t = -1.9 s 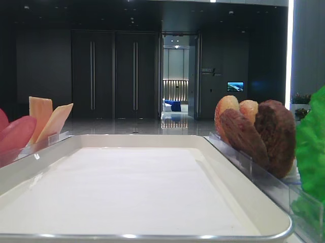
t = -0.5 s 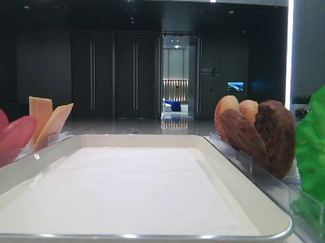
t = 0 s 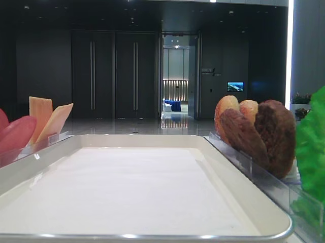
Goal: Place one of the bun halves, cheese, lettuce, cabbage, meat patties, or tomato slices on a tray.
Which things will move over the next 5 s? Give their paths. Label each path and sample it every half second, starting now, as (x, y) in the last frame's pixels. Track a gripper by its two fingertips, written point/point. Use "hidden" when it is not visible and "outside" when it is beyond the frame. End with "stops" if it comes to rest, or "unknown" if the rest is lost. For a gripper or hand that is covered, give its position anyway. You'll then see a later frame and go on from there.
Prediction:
toasted bun half: hidden hidden hidden hidden hidden hidden (15, 83) (70, 93) (129, 103) (136, 116) (139, 129)
robot's left gripper: outside outside outside outside outside outside outside/(12, 59) (109, 52)/(119, 45) (126, 93)/(135, 87) (134, 121)/(143, 115) (134, 129)/(143, 124)

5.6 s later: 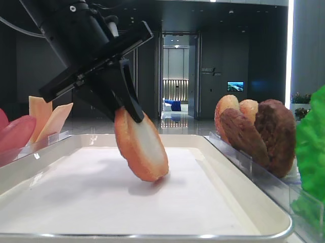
toasted bun half: (141, 144) (141, 144) (135, 150) (123, 162) (111, 174) (106, 179) stops
robot's left gripper: (134, 132)/(143, 127) (134, 132)/(143, 127) (134, 133)/(143, 128) (121, 141)/(138, 132) (59, 159)/(104, 142) (61, 67)/(104, 51) (16, 35)/(52, 28) outside outside stops

